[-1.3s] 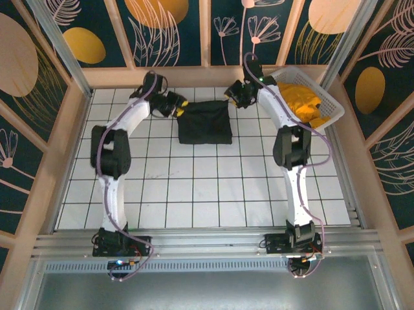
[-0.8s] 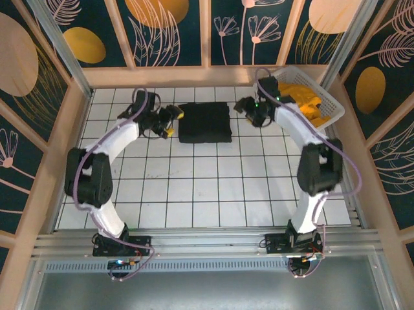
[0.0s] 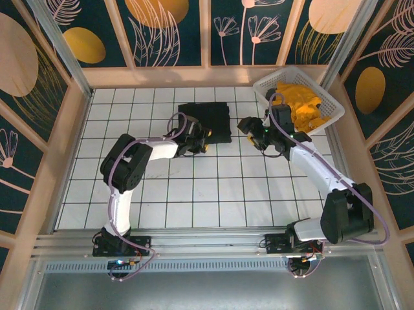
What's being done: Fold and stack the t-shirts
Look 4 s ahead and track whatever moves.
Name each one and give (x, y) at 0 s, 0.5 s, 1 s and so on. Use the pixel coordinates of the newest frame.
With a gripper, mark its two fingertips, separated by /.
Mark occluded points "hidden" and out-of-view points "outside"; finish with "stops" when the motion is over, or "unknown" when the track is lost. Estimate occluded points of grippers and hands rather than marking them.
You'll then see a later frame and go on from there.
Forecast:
folded black t-shirt: (204, 123) (158, 116) (111, 110) stops
robot's left gripper: (207, 144)/(209, 134) (177, 129)/(177, 128) (114, 123)/(115, 123) (111, 123)/(112, 123) (100, 132)/(115, 120) (103, 114)/(115, 95) (94, 155)/(113, 141) (102, 144)/(123, 135) (107, 142)/(130, 137)
robot's right gripper: (239, 127)/(248, 137) (240, 127)/(249, 137) (236, 130)/(244, 140) (230, 129)/(238, 137) (223, 122)/(233, 131) (241, 95)/(256, 106) (277, 138)/(298, 147) (279, 140)/(301, 145) (283, 140)/(305, 145)

